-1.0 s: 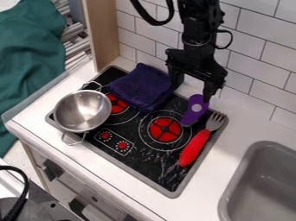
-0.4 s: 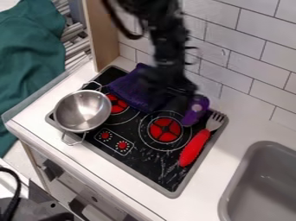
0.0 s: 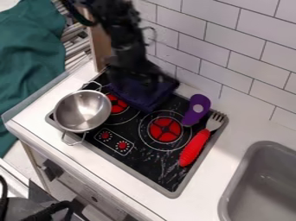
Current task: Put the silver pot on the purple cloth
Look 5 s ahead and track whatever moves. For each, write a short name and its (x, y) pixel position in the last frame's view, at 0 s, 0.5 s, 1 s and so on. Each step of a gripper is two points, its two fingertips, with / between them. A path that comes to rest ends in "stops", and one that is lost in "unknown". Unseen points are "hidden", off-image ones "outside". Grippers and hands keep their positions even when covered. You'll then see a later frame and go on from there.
silver pot: (82, 112) (84, 110) (92, 104) (101, 99) (103, 98) (90, 102) (93, 102) (95, 102) (94, 102) (92, 98) (113, 82)
purple cloth: (142, 87) (143, 87) (143, 87) (143, 87) (146, 87) (153, 89) stops
black robot gripper: (118, 90)/(151, 100) (99, 91)/(130, 97) (101, 100)/(131, 108) (104, 109)/(132, 118) (110, 115)/(121, 117) (109, 113)/(117, 114) (110, 109)/(115, 110) (105, 112)/(131, 117) (106, 114)/(124, 116) (108, 102)/(118, 105) (128, 82)/(136, 86)

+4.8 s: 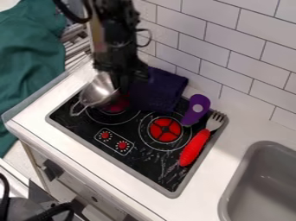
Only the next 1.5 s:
silver pot: (100, 90) (131, 70) (141, 72) (148, 76)
black robot gripper: (116, 89)/(124, 92) (147, 72)/(154, 77) (157, 78)/(165, 83) (155, 84)/(174, 92)

